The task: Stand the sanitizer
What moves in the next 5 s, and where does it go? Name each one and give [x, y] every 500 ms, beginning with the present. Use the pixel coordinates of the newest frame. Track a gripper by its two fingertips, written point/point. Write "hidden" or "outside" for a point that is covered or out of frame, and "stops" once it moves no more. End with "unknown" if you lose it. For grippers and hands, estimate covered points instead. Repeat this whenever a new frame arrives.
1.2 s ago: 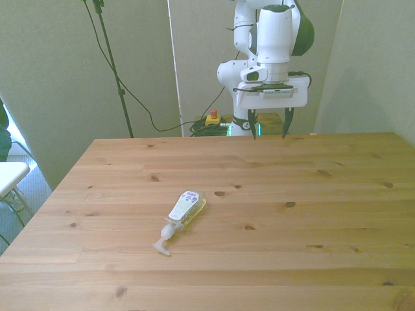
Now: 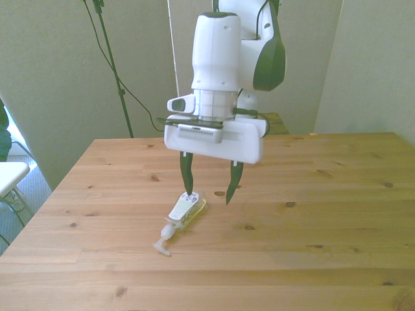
clear sanitizer pump bottle: [182, 218] [182, 218] [182, 218] [182, 218] [182, 218] [182, 219] [188, 221] [198, 223] [217, 217] [223, 217] [227, 218]
robot gripper: [189, 196]/[227, 205] [162, 219]/[196, 234] [148, 230]/[179, 247] [143, 236]/[171, 254] [148, 240]/[167, 251] [154, 242]/[164, 249] [160, 240]/[168, 247] [169, 230]/[177, 237] [194, 206]/[203, 211] [203, 201]/[213, 206] [209, 200]/[219, 206]

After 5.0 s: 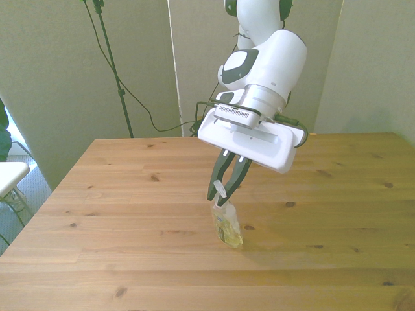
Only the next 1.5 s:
robot gripper: [209, 200]/[219, 206] [208, 198]/[226, 208] [211, 197]/[242, 211] [217, 195]/[254, 208]

